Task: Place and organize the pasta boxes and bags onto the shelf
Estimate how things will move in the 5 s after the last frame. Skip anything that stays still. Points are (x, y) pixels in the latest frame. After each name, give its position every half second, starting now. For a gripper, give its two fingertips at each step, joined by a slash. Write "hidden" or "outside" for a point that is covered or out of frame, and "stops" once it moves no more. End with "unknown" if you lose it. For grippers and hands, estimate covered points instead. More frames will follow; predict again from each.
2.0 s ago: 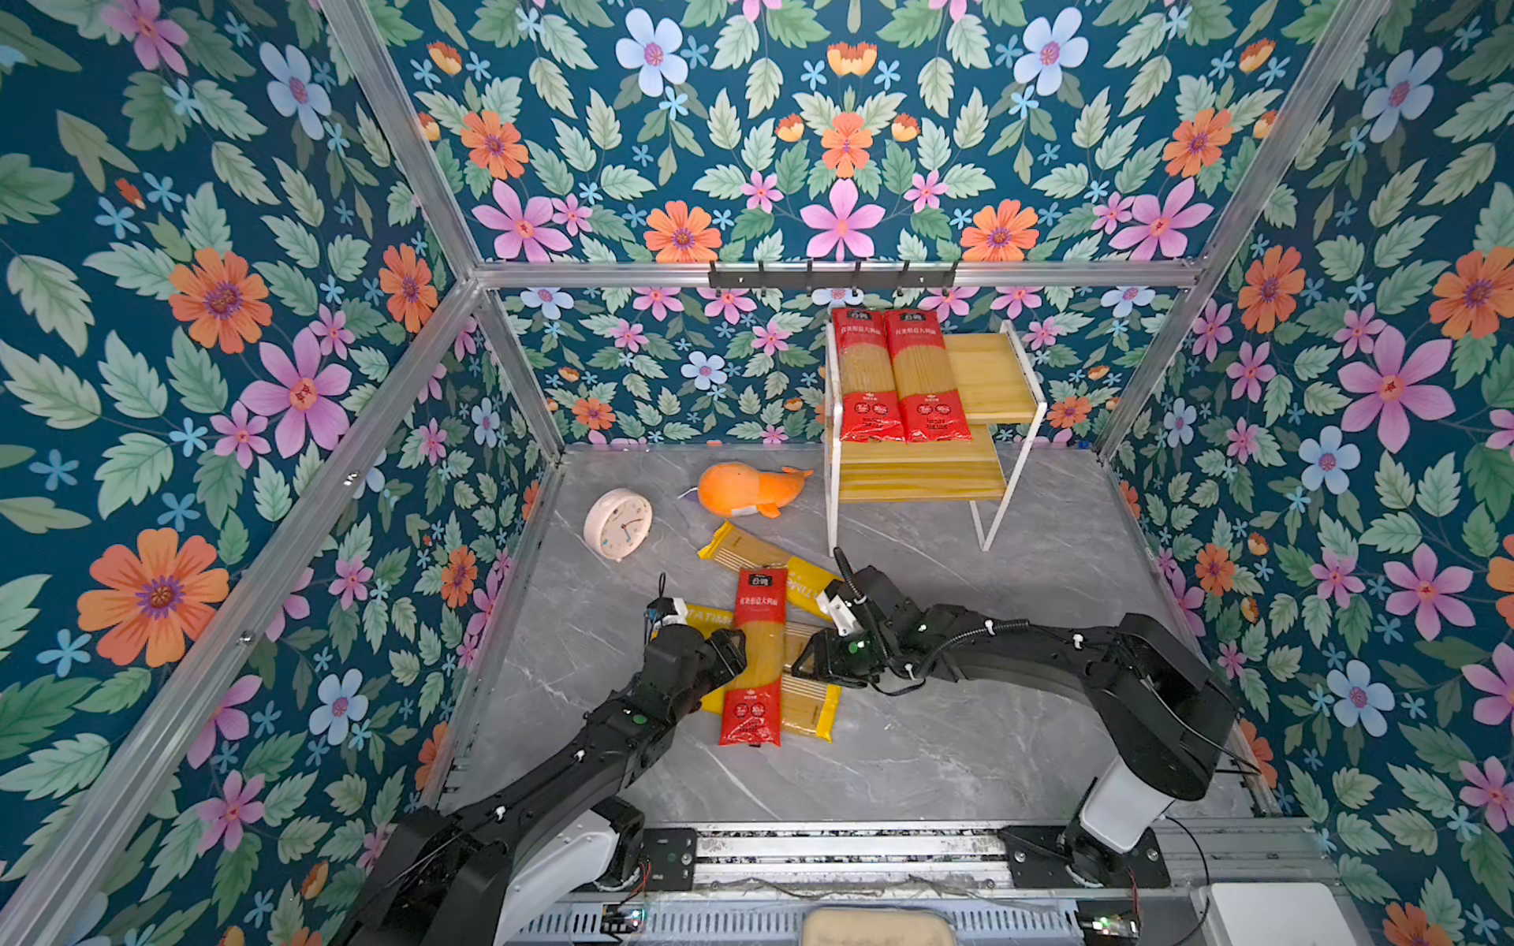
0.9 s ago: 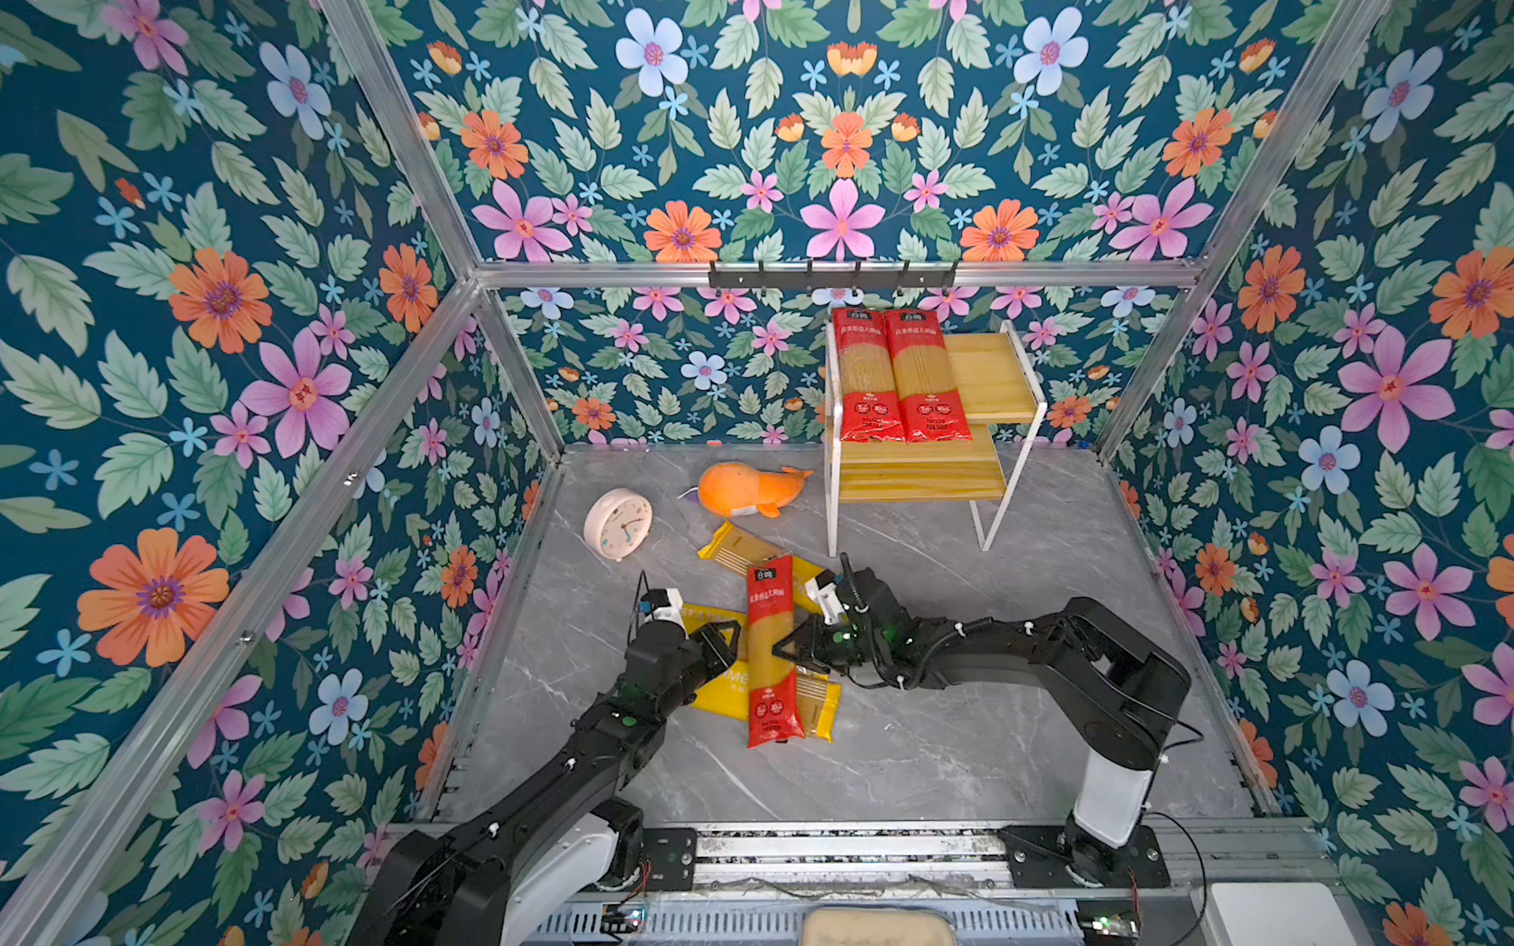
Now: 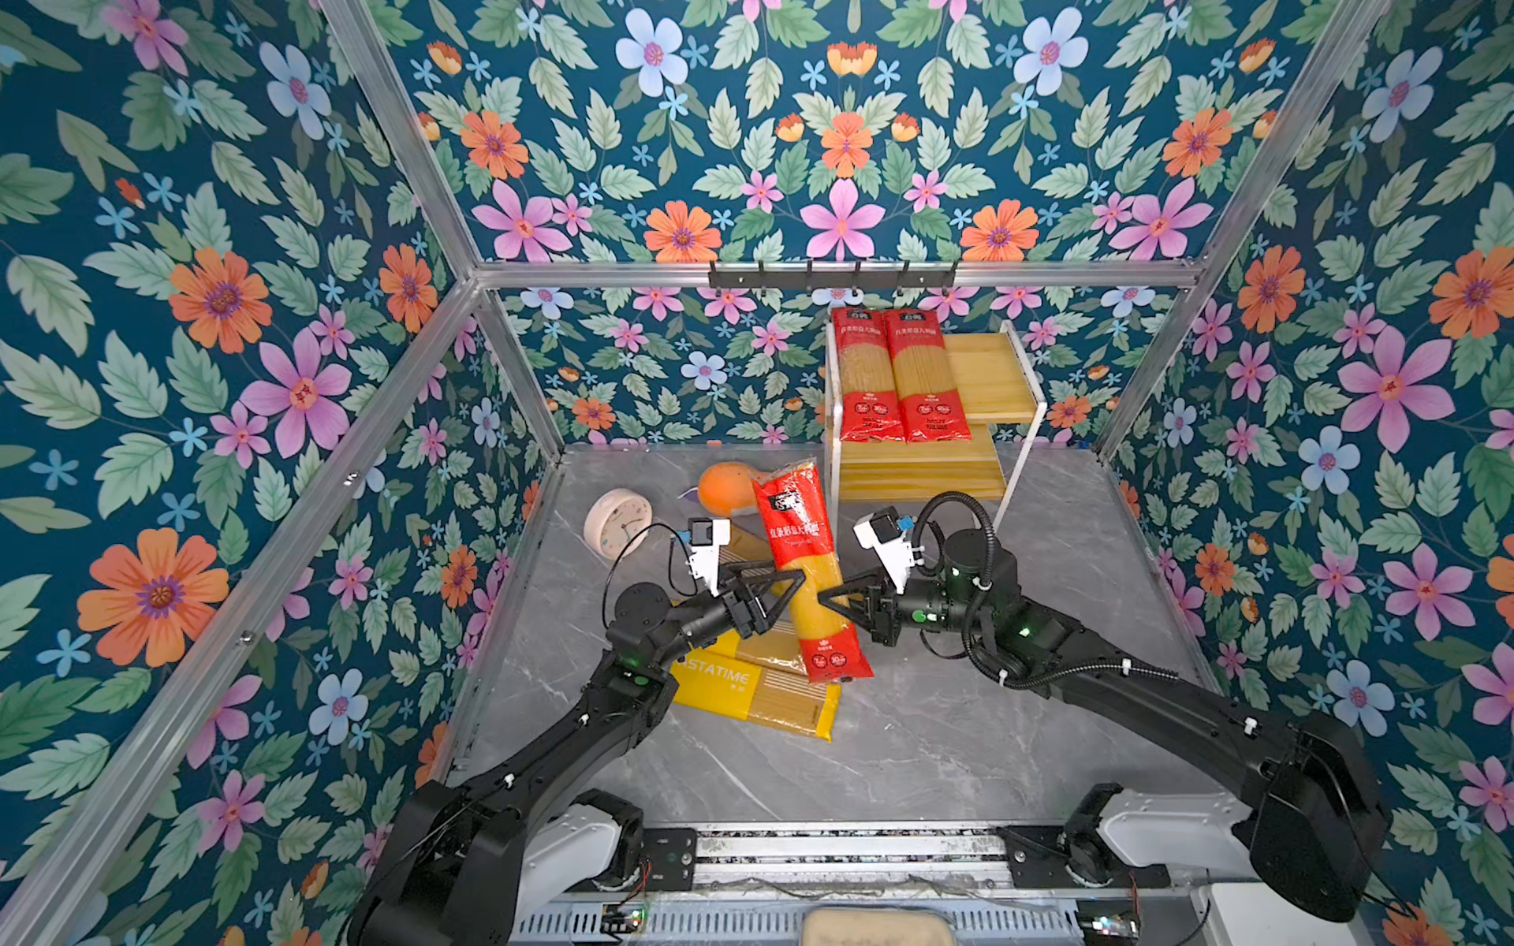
red spaghetti bag: (811, 572) (809, 582) (816, 572) (820, 549) (822, 530) (819, 524) (836, 485) (904, 400) (1008, 364) (1000, 372) (993, 374)
robot's left gripper: (784, 562)/(801, 573) (814, 568)/(819, 578) (819, 555)/(824, 562) (820, 519)/(825, 522) (828, 514)/(832, 517) (821, 509)/(827, 514) (815, 510)/(826, 519) (812, 539)/(824, 547) (817, 596)/(835, 601) (817, 605)/(836, 610) (820, 607)/(840, 612)
robot's right gripper: (819, 596)/(820, 593) (822, 605)/(823, 601) (831, 612)/(839, 591) (864, 626)/(873, 613) (861, 612)/(862, 608) (861, 605)/(862, 602) (865, 569)/(866, 567) (905, 487)/(907, 486) (1005, 424)/(1007, 428) (1013, 418)/(1014, 425) (1010, 409)/(1011, 432)

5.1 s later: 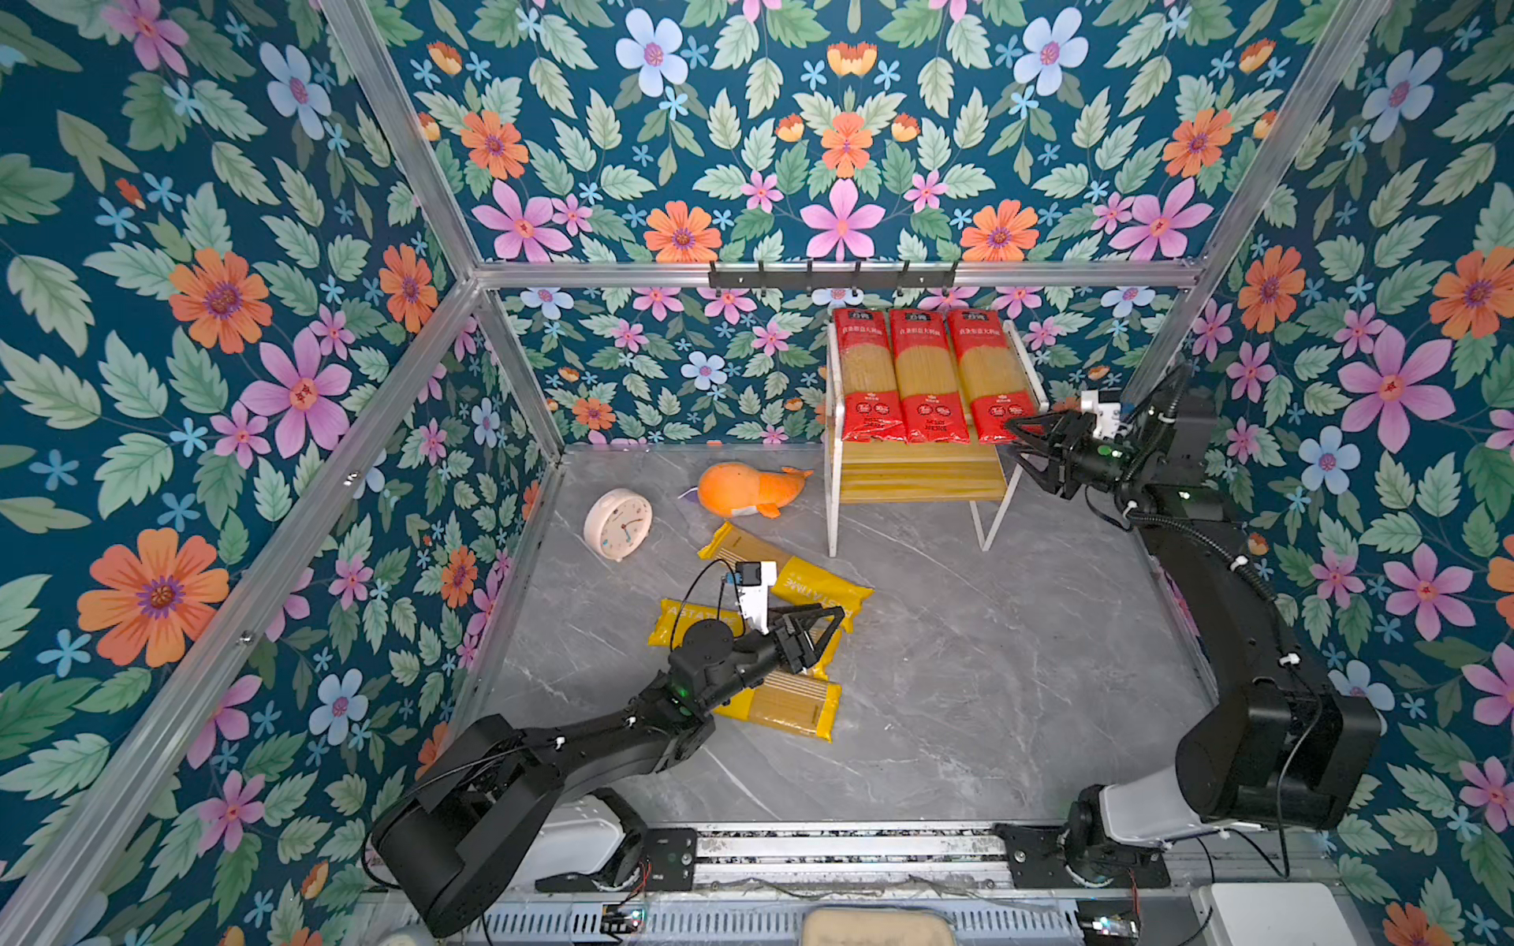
yellow spaghetti bag: (783, 575) (783, 575) (783, 575) (783, 575) (783, 575) (783, 575) (783, 575) (783, 573) (777, 593) (765, 623) (761, 634)
robot's left gripper: (822, 607)/(842, 611) (829, 610)/(850, 614) (829, 611)/(849, 616) (818, 607)/(841, 611) (756, 611)/(787, 603) (768, 641)/(799, 633) (777, 652)/(807, 643) (762, 653)/(790, 639) (736, 651)/(768, 628) (711, 637)/(744, 612) (734, 657)/(763, 641)
robot's right gripper: (1010, 421)/(1011, 445) (996, 419)/(997, 431) (994, 428)/(995, 433) (996, 434)/(1000, 457) (953, 522)/(967, 539) (861, 641)/(888, 645) (850, 611)/(869, 622) (851, 614)/(851, 614) (820, 611)/(821, 612) (778, 682)/(791, 686) (785, 648)/(807, 652)

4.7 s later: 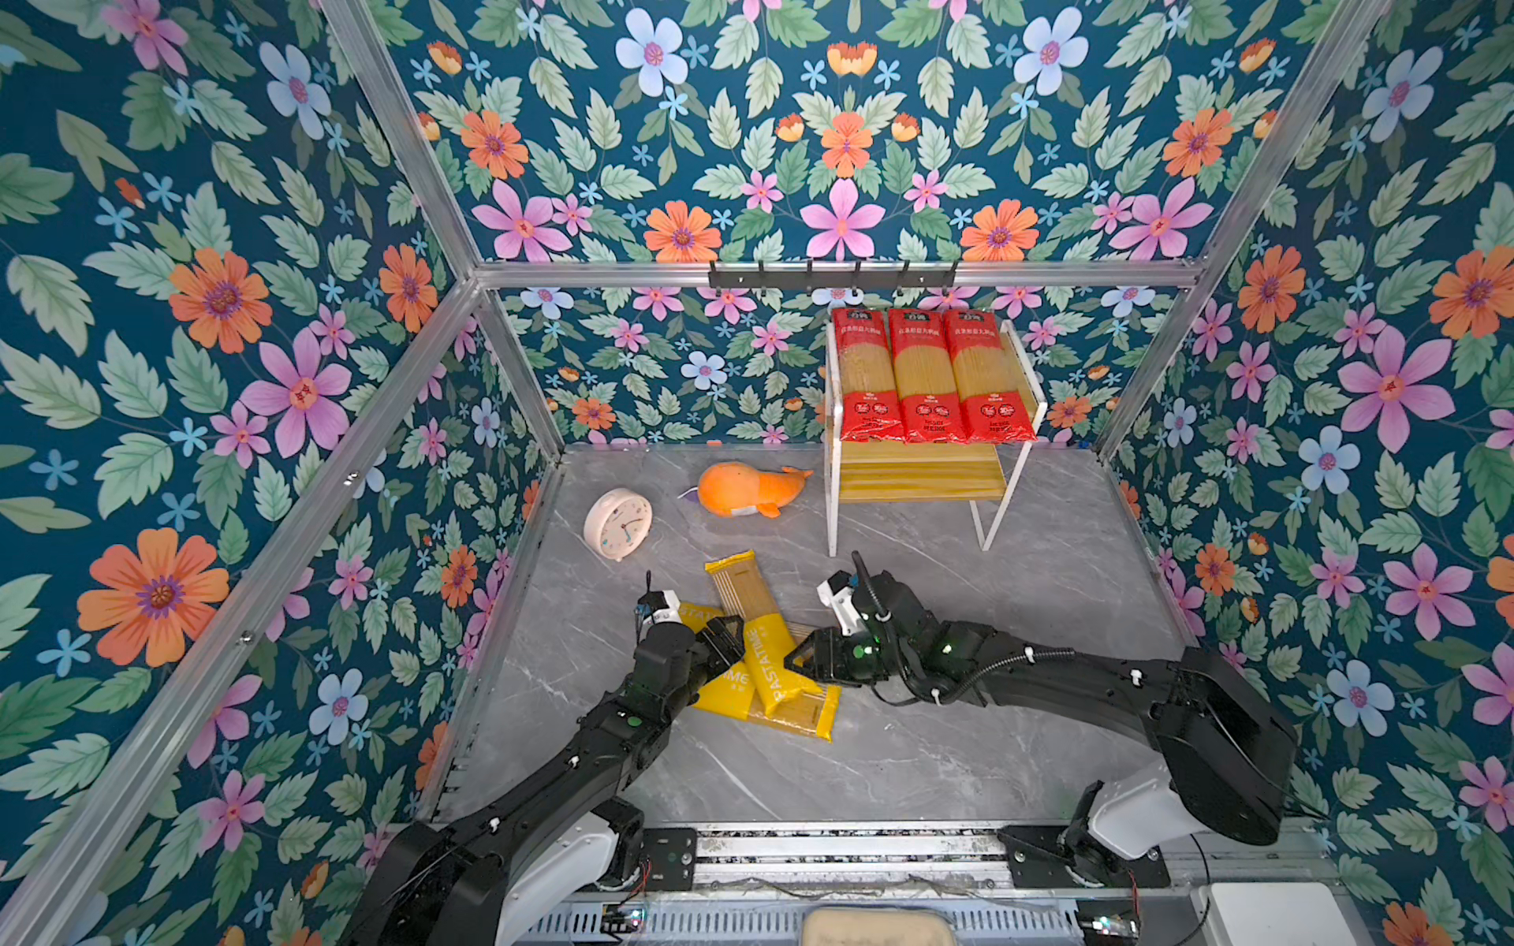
yellow spaghetti bag: (759, 634) (762, 634) (763, 632) (764, 630) (782, 631) (788, 597) (783, 586) (785, 586) (796, 575) (804, 565) (856, 584)
robot's left gripper: (710, 641)/(741, 620) (741, 662)/(763, 650) (748, 670)/(759, 663) (754, 671)/(761, 666) (741, 644)/(758, 633) (758, 617)/(782, 611) (781, 594)/(795, 601) (791, 588)/(795, 591) (796, 577)/(800, 578) (810, 570)/(814, 571) (793, 593)/(806, 593)
robot's right gripper: (785, 663)/(803, 667) (777, 665)/(798, 668) (786, 671)/(805, 680) (773, 665)/(781, 671) (788, 665)/(792, 668) (804, 644)/(808, 643) (803, 645)/(805, 642) (806, 641)/(811, 635) (817, 658)/(824, 650) (820, 641)/(822, 639) (857, 655)/(861, 655)

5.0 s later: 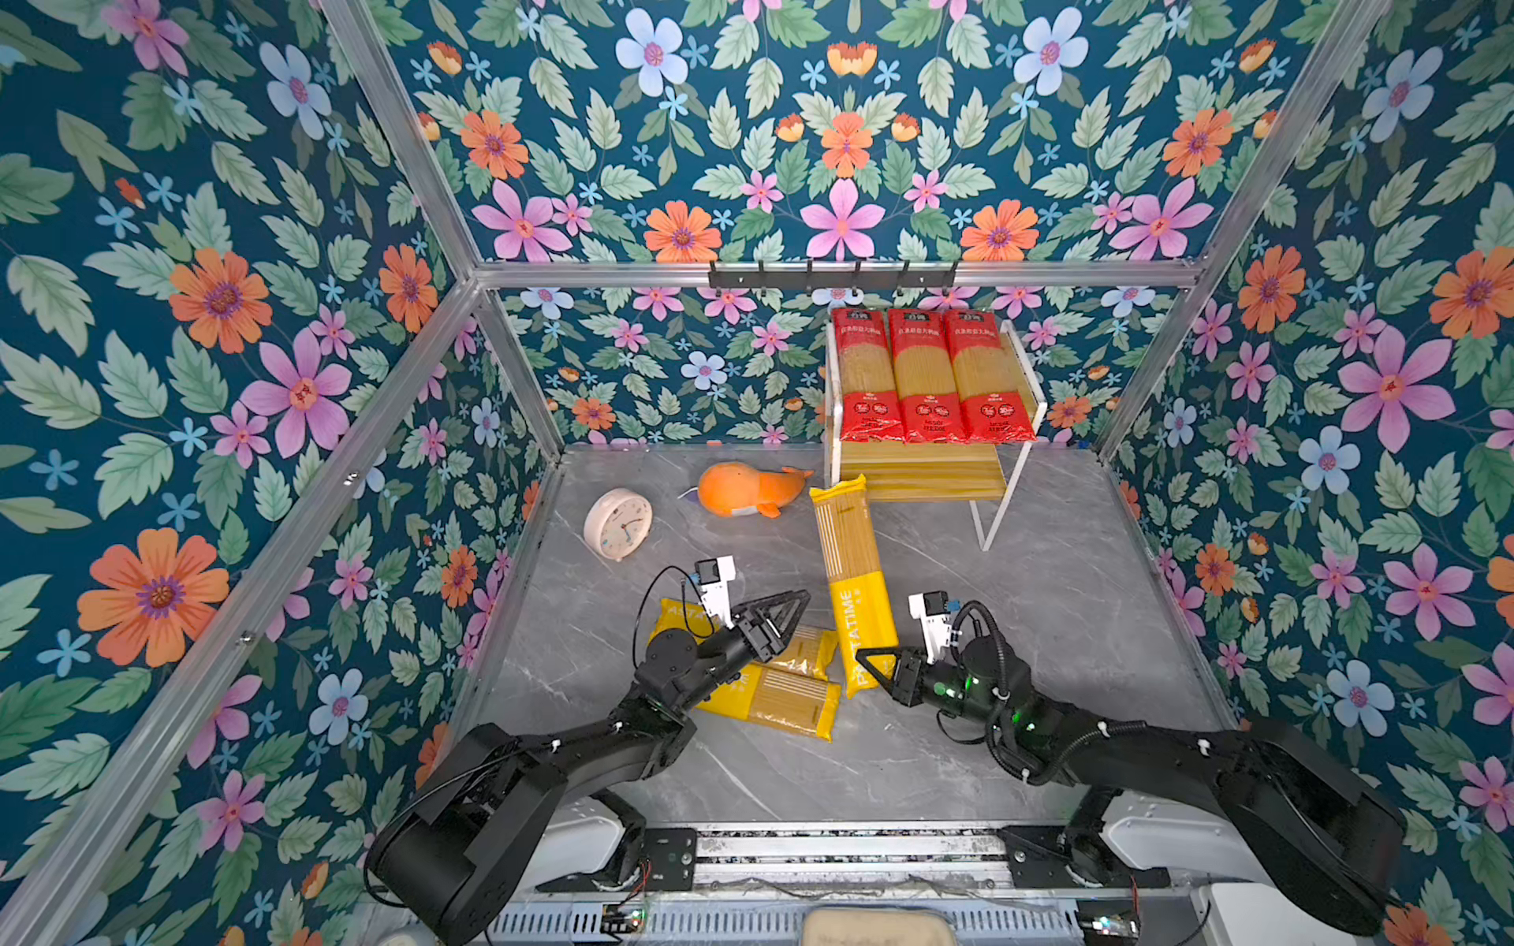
yellow spaghetti bag: (856, 584) (894, 587) (921, 524) (902, 502) (883, 480) (872, 464) (869, 456) (865, 448) stops
robot's left gripper: (793, 593)/(806, 593) (799, 611)/(816, 610) (806, 623)/(825, 622) (798, 625)/(819, 625) (801, 632)/(823, 631) (811, 637)/(832, 637) (811, 637)/(832, 637) (808, 634)/(830, 634) (782, 633)/(807, 629) (741, 655)/(767, 644) (737, 663)/(762, 650)
robot's right gripper: (857, 655)/(861, 655) (895, 662)/(901, 661) (911, 584)/(918, 586) (866, 513)/(872, 517) (876, 522)/(889, 533) (882, 520)/(886, 525) (868, 493)/(869, 495) (863, 490)/(867, 503) (865, 520)/(875, 538) (837, 619)/(855, 631) (812, 640)/(827, 652)

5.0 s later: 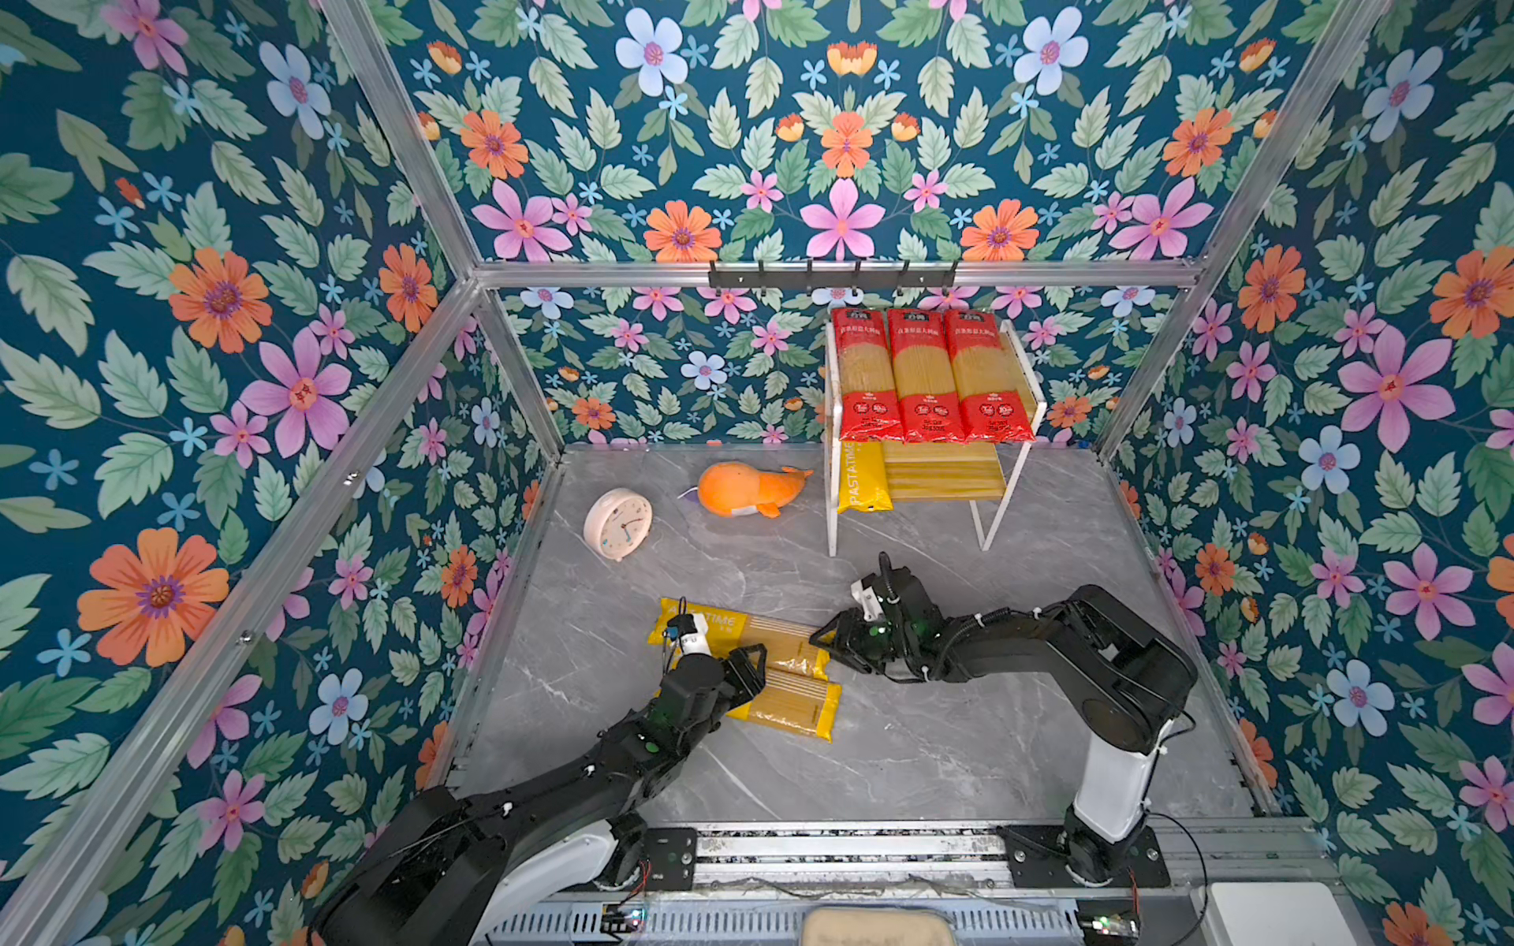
yellow spaghetti bag: (743, 639) (736, 632) (738, 631) (738, 631) (737, 628) (744, 634) (759, 649) (769, 660) stops
robot's left gripper: (738, 662)/(764, 649) (738, 647)/(764, 636) (757, 646)/(784, 638) (758, 659)/(785, 651) (748, 664)/(775, 655) (731, 657)/(762, 644) (722, 649)/(756, 637) (726, 666)/(754, 654) (726, 678)/(752, 663) (710, 671)/(734, 656) (721, 677)/(736, 667)
robot's right gripper: (812, 640)/(825, 651) (821, 630)/(823, 632) (854, 647)/(856, 648) (840, 647)/(851, 657) (817, 635)/(818, 635) (843, 656)/(844, 656) (817, 721)/(830, 725) (827, 672)/(846, 676) (783, 661)/(806, 665) (782, 663)/(803, 670) (766, 655)/(781, 662)

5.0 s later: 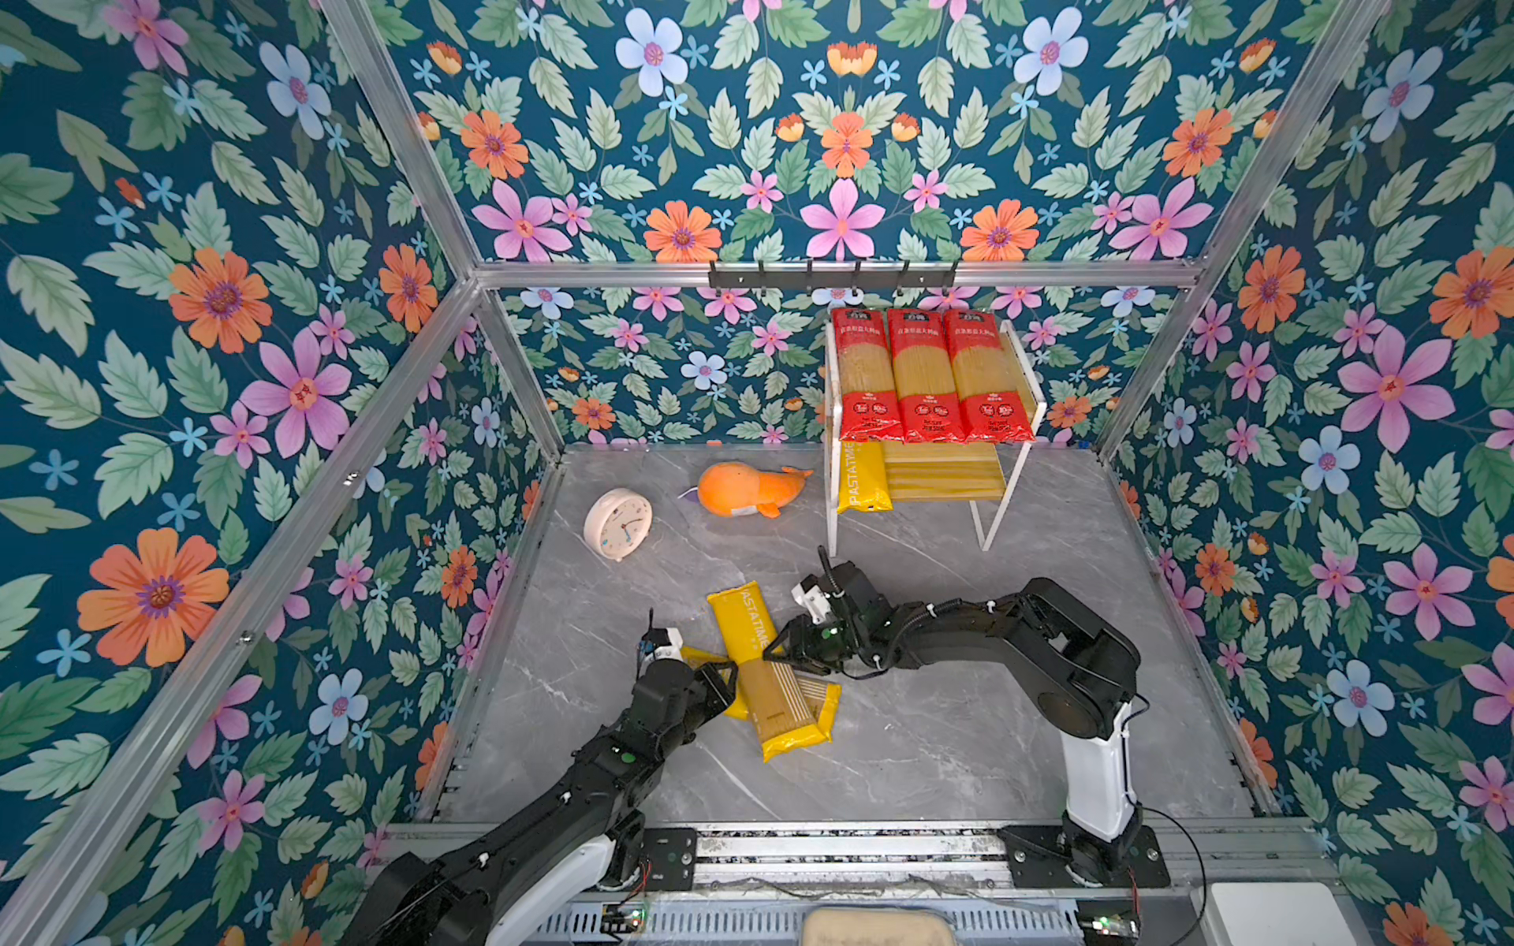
yellow spaghetti bag: (764, 667) (766, 662) (784, 614) (792, 584) (792, 577) (788, 575) (781, 581) (779, 566) (782, 557) (792, 560) (840, 571)
robot's left gripper: (721, 677)/(736, 667) (724, 656)/(736, 649) (728, 639)/(752, 632) (772, 623)/(794, 633) (790, 613)/(807, 628) (807, 612)/(813, 620) (800, 618)/(805, 621) (800, 602)/(805, 604) (805, 589)/(810, 591) (807, 583)/(816, 585) (788, 592)/(802, 594)
robot's right gripper: (766, 655)/(781, 662) (769, 649)/(770, 650) (787, 607)/(788, 607) (801, 585)/(802, 583) (804, 584)/(804, 582) (803, 581)/(803, 579) (819, 594)/(827, 582) (832, 636)/(840, 629) (827, 629)/(829, 625) (834, 625)/(835, 623) (872, 638)/(874, 637)

